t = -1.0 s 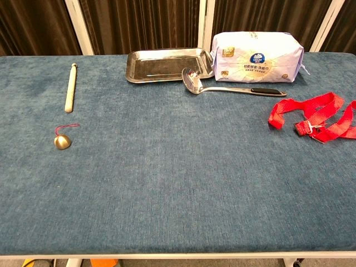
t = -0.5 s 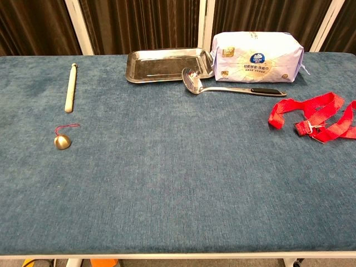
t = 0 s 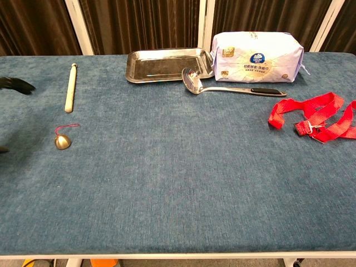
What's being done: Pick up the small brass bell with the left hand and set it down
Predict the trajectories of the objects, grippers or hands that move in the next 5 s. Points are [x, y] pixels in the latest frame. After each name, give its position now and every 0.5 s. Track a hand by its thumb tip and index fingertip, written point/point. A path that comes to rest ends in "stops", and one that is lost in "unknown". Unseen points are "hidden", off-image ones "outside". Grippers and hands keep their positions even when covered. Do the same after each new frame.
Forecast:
small brass bell with red cord: [62, 141] [62, 141] [62, 141] [62, 141] [63, 141] [63, 142] [63, 141] [54, 117] [43, 89] [47, 107] [61, 128]
left robot hand: [8, 150]/[31, 93] [38, 148]/[55, 115] [53, 142]/[64, 124] [57, 144]/[63, 131] [59, 141]/[61, 133] [59, 139]/[60, 135] [60, 135]/[59, 133] [51, 111]/[50, 109] [41, 84]/[39, 82] [49, 101]/[46, 100] [58, 123]/[55, 121]

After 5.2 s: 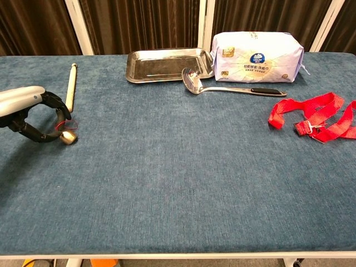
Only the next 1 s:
left robot hand: [62, 133]/[60, 131] [63, 129]/[66, 123] [33, 122]/[46, 74]

